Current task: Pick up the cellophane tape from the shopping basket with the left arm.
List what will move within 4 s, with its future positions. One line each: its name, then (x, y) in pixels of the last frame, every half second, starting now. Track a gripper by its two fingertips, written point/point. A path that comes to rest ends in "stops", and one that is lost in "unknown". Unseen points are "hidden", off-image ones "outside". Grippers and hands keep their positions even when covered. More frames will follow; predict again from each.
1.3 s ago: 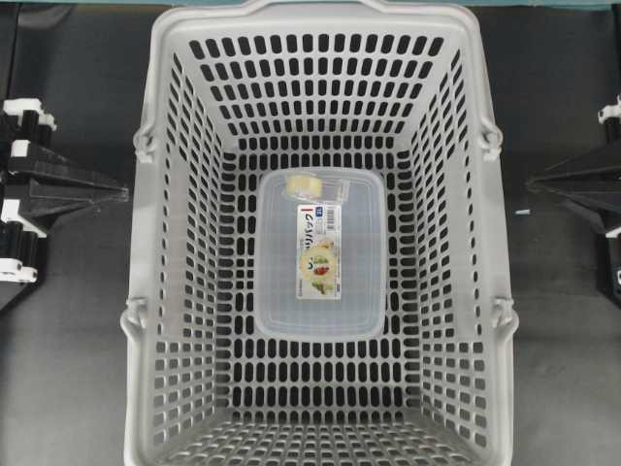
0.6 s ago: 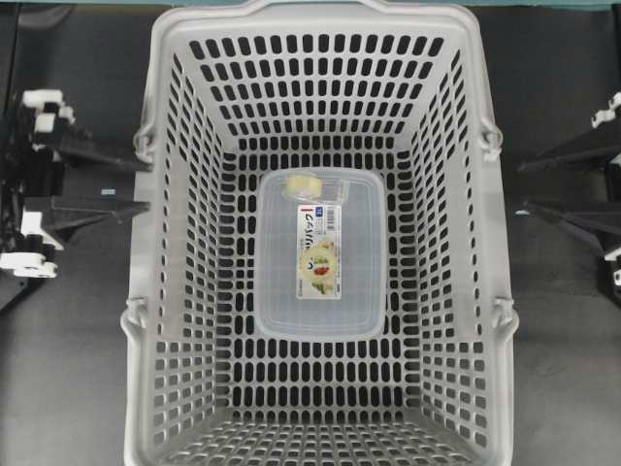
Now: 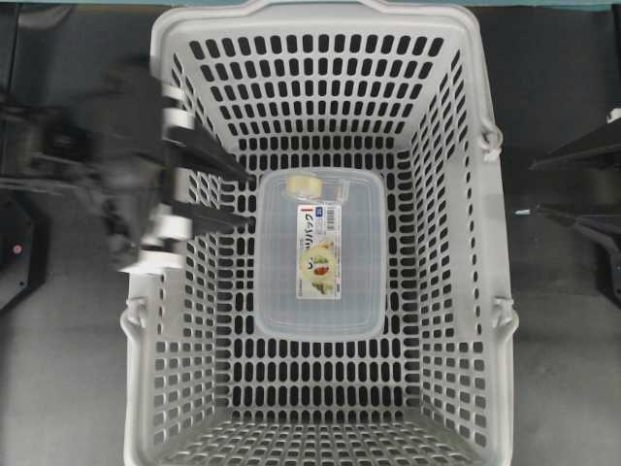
yellowish cellophane tape roll: (318, 264) (318, 264) (318, 264) (319, 260) (320, 255) (319, 248) (317, 235) stops
robot's left gripper: (259, 178)/(256, 229) (318, 197)/(313, 269) (329, 226)/(322, 293) (327, 232)/(320, 297) (324, 246)/(320, 285) (329, 216)/(324, 264) (327, 212)/(322, 261) stops
robot's right gripper: (567, 209)/(562, 145) (578, 221)/(572, 135) (581, 220)/(574, 135) (581, 220)/(575, 134) (580, 221)/(574, 135) (590, 218)/(583, 131) stops

